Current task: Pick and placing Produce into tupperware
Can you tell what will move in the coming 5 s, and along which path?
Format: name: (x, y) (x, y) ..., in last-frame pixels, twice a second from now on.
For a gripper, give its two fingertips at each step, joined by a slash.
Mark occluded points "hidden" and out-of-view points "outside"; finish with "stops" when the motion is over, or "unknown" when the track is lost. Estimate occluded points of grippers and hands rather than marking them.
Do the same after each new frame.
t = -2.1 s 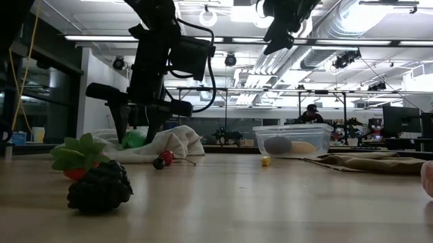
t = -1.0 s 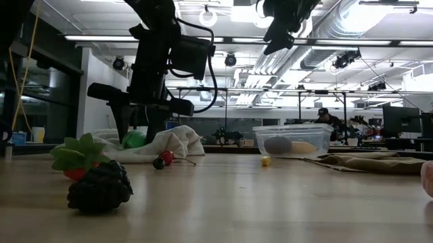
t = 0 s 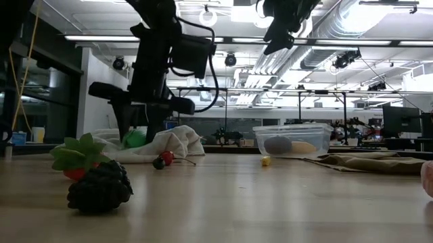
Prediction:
green toy vegetable: (135, 140) (165, 93) (174, 46) (174, 10) hidden hidden hidden hidden hidden hidden hidden
robot's left gripper: (129, 142)/(147, 145) (164, 88)/(180, 89) (176, 42)/(190, 40) (160, 6)/(172, 0) outside outside outside outside outside outside outside
robot's right gripper: (265, 42)/(265, 54) (265, 42)/(265, 54) (265, 42)/(267, 54) (261, 37)/(264, 52) (244, 13)/(247, 33) outside/(235, 22) outside outside outside outside outside

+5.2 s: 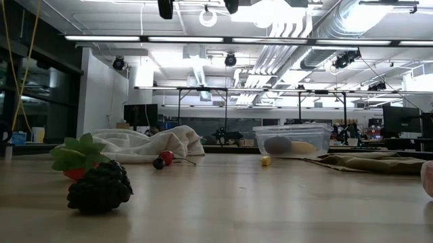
robot's left gripper: outside outside outside outside outside outside outside outside (204, 0)/outside (193, 5)/outside (171, 30)/(182, 4)
robot's right gripper: outside outside outside outside outside outside outside outside outside outside (231, 28)/(237, 39)

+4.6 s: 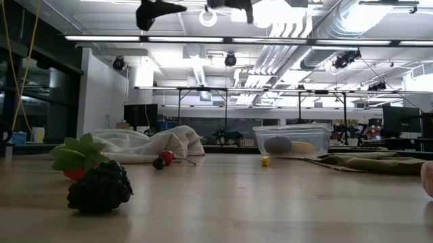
green toy vegetable: hidden hidden (268, 70) (278, 89) (288, 101) (298, 117) (298, 120) (299, 128) (303, 146) stops
robot's left gripper: (186, 10)/outside (171, 31)/(181, 5) (171, 30)/(182, 4) (170, 32)/(181, 6) (170, 32)/(181, 6) (170, 33)/(181, 6) (168, 35)/(180, 9) (168, 35)/(180, 9) (167, 36)/(178, 10) (167, 36)/(174, 7) (167, 34)/(173, 2)
robot's right gripper: outside/(213, 1) (236, 35)/(242, 45) (258, 67)/(264, 73) (262, 89)/(268, 93) (278, 101)/(284, 106) (284, 116)/(291, 120) (284, 121)/(292, 125) (283, 120)/(293, 125) (263, 76)/(271, 87) (270, 7)/(270, 35) (317, 37)/(329, 59)

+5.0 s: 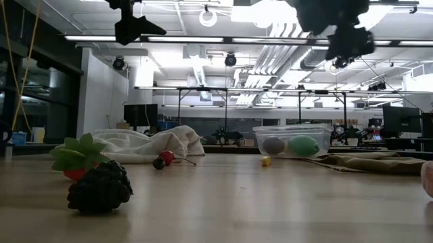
robot's left gripper: (167, 34)/(173, 2) (166, 34)/(173, 2) (158, 43)/(167, 14) (158, 43)/(165, 14) (153, 49)/(161, 20) stops
robot's right gripper: (317, 37)/(329, 59) (391, 51)/(413, 67) outside outside outside outside outside outside outside outside outside

